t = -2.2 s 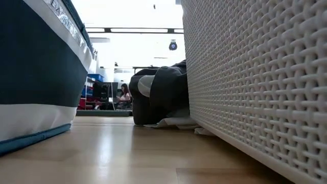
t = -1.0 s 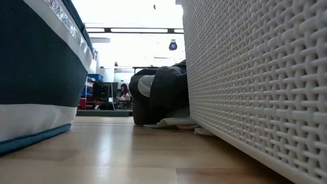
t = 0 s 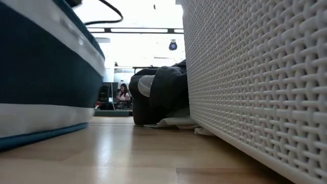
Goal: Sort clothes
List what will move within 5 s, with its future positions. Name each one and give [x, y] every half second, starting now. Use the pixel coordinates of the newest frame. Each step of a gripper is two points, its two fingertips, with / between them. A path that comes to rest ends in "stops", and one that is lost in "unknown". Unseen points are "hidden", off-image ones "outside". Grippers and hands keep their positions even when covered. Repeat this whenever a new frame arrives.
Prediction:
navy and white striped fabric basket: [41, 78] [59, 83] [58, 84] [52, 79] [52, 79] [52, 79] [53, 79] [54, 71] [55, 62] stops
left gripper: outside [75, 85]/[79, 84] [76, 87]/[80, 86] [82, 89]/[93, 90] [74, 73]/[93, 76] [93, 59]/[97, 58] [134, 38]/[131, 43] [185, 36]/[180, 50] [194, 66]/[182, 72] [190, 76]/[178, 79] [182, 85]/[179, 85]

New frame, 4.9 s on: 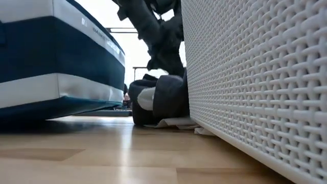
navy and white striped fabric basket: [54, 57] [55, 69] [56, 77] stops
dark gray garment: [175, 94] [183, 37] [186, 6] [180, 15] [173, 23] [174, 22] [174, 22] [174, 22] [174, 22] [177, 9] hidden
left gripper: [182, 85]/[179, 85] outside outside outside outside outside outside outside [147, 27]/[144, 29] outside outside

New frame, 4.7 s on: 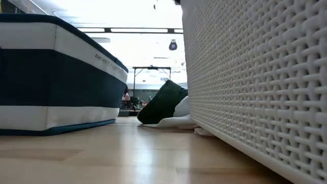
dark green garment: [169, 103] [169, 103] [169, 103] [169, 103] [169, 103] [169, 103] [169, 102] [172, 85] [178, 56] [181, 14] hidden
left gripper: outside outside outside outside outside [177, 55]/[168, 65] [184, 85]/[178, 89] [186, 74]/[182, 75] [184, 35]/[181, 37] outside outside

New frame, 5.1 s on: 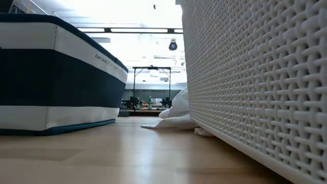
white woven plastic basket: [261, 78] [261, 78] [259, 80] [259, 80] [259, 80] [259, 80] [259, 80] [258, 82] stops
white cloth: [189, 113] [189, 113] [189, 113] [189, 113] [189, 113] [188, 115] [182, 113] [167, 72] [122, 29] [55, 22] [55, 28]
left gripper: outside outside outside outside [183, 78]/[181, 83] [186, 100]/[181, 102] [182, 96]/[177, 96] outside outside outside outside

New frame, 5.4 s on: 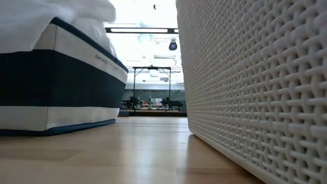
navy and white striped fabric basket: [56, 77] [59, 78] [62, 78] [65, 79] [85, 81] [105, 82] [121, 83] [123, 84] [124, 84] stops
white cloth: [55, 32] [52, 30] [49, 29] [46, 28] [76, 37] [106, 45] [130, 52] [131, 53] [132, 54] [132, 54] [136, 57]
left gripper: outside outside outside [69, 64]/[72, 65] [84, 62]/[87, 64] [99, 61]/[101, 62] [111, 60]/[114, 61] [109, 58]/[117, 59] outside outside outside

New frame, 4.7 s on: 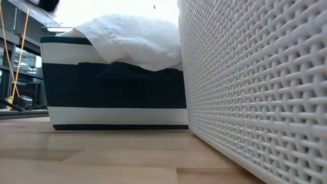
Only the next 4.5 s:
navy and white striped fabric basket: [124, 84] [126, 87] [129, 91] [128, 93] [130, 93] [133, 93] stops
white cloth: [132, 54] [138, 59] [133, 66] [132, 65] [133, 73] [137, 74] stops
right gripper: outside [160, 83]/[155, 88] [148, 65]/[144, 69] [138, 45]/[134, 47] [134, 72]/[127, 73] [139, 64]/[127, 68] [138, 13]/[111, 33] [97, 4]/[79, 40] [92, 24]/[73, 61] [92, 33]/[72, 64]

